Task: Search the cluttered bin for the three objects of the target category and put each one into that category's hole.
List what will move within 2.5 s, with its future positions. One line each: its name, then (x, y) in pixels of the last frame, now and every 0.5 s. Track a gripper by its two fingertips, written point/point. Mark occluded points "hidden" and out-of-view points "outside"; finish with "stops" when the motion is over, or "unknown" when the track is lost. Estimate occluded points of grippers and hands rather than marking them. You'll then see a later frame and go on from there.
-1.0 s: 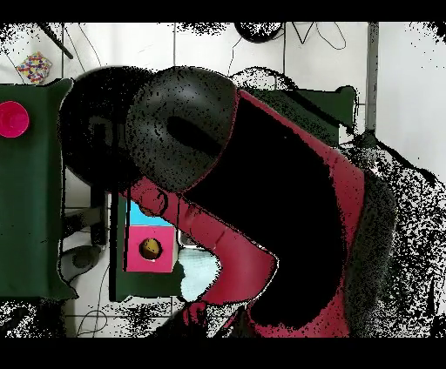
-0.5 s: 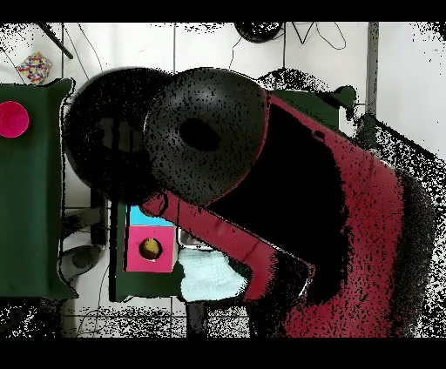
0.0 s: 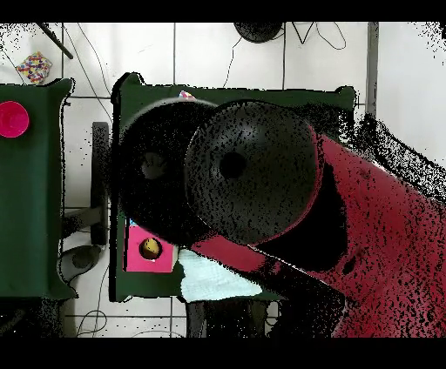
gripper: (232, 142)/(255, 155) (267, 185)/(288, 198) (284, 236)/(305, 251) (311, 284)/(330, 300) (330, 311)/(347, 327) (349, 315)/(366, 329)

